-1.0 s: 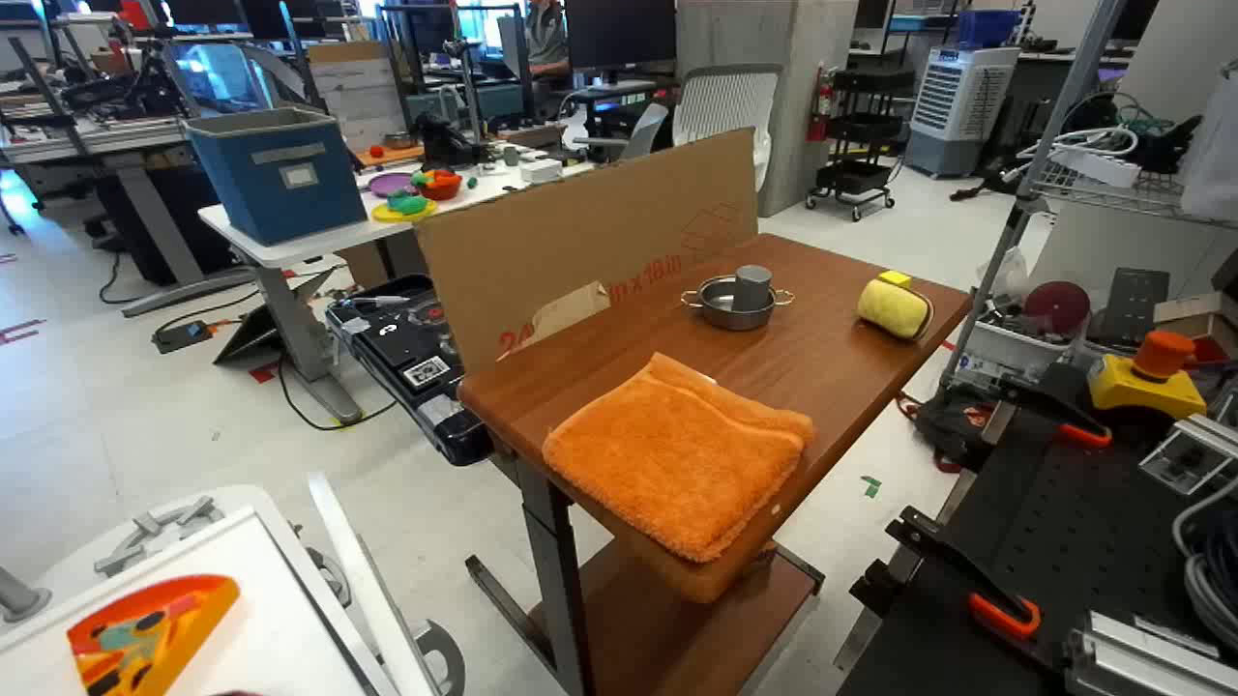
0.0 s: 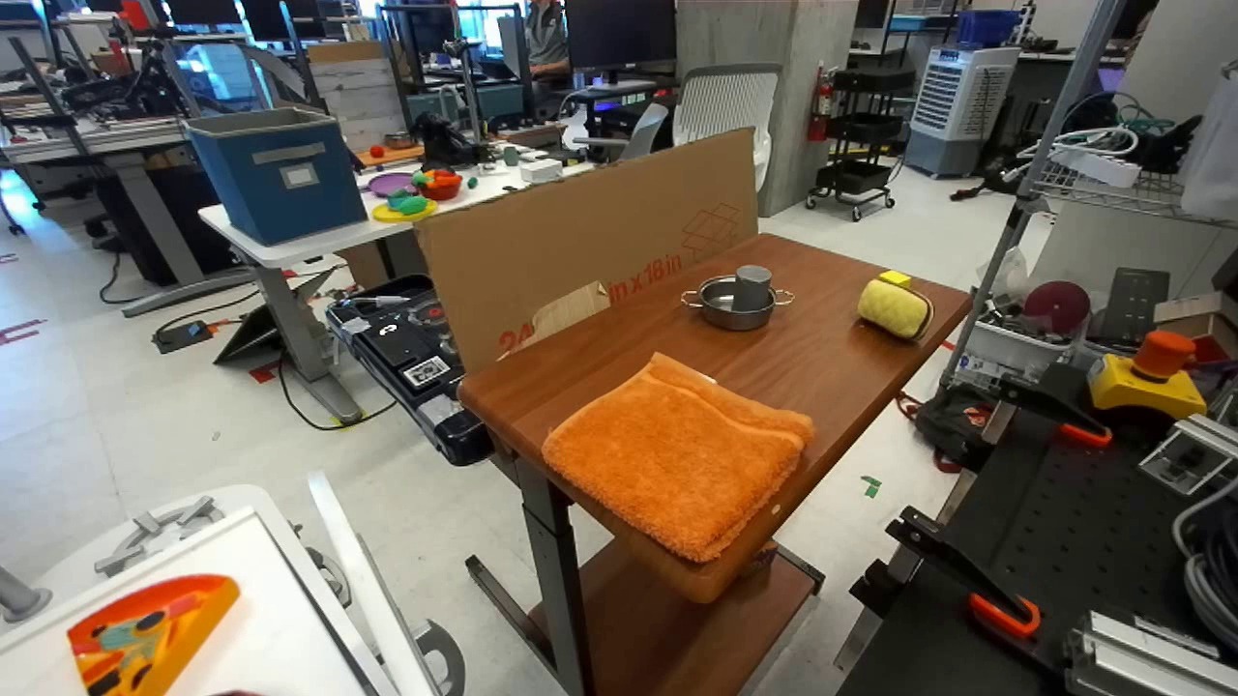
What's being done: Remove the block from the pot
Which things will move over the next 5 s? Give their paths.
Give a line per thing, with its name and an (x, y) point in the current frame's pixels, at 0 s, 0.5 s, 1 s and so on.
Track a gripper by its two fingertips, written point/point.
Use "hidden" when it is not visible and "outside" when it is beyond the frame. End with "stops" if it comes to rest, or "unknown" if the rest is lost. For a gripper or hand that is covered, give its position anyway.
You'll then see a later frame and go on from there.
gray block: (750, 294) (750, 294) (750, 294) (750, 294) (750, 294) (751, 293) (756, 282) (789, 249) (837, 249) (829, 315) (824, 354)
gripper: outside (947, 100)/(892, 106) (841, 159)/(779, 170) (804, 230)/(746, 246) (789, 258)/(732, 278) (779, 281)/(737, 299) (771, 279)/(748, 289) (803, 225)/(782, 236) (863, 239)/(846, 251) (841, 318)/(823, 332) (861, 313)/(823, 344)

